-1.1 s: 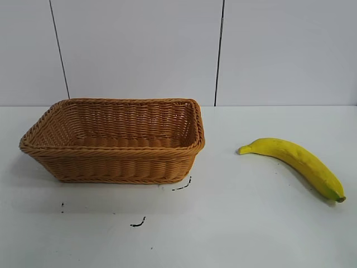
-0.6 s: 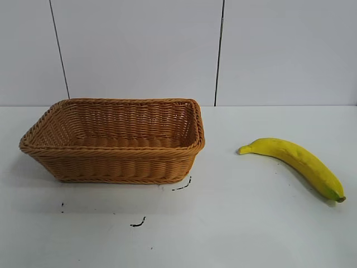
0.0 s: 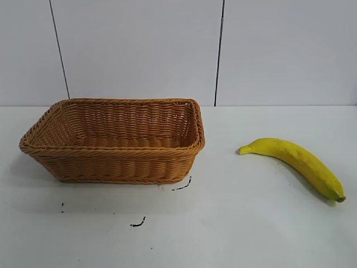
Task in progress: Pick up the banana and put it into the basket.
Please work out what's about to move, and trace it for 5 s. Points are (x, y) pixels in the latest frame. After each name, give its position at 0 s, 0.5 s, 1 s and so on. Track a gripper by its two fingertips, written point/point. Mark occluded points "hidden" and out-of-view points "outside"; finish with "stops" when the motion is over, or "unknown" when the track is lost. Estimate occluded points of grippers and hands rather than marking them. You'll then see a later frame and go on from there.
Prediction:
yellow banana: (298, 162) (298, 162) (298, 162) (298, 162) (298, 162) (298, 162) (299, 163) (301, 122) (273, 65) (202, 57) (138, 80)
black robot gripper: outside outside outside (309, 116)/(354, 102) (297, 139)/(340, 125) (283, 167)/(323, 153) (289, 172)/(317, 159) (296, 129)/(318, 118) (269, 74)/(291, 63) (201, 67)/(219, 54) (141, 91)/(154, 77)

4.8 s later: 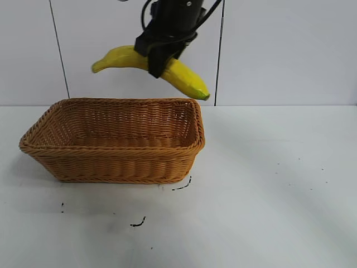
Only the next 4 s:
yellow banana: (155, 66) (122, 95) (129, 121) (134, 141) stops
black robot gripper: (156, 77)/(171, 63) (126, 105)/(138, 91) (123, 118)/(136, 103) (123, 120)/(142, 104) (156, 86)/(194, 68) (245, 81)/(288, 73) (315, 104)/(346, 100) (343, 135)/(356, 130) outside

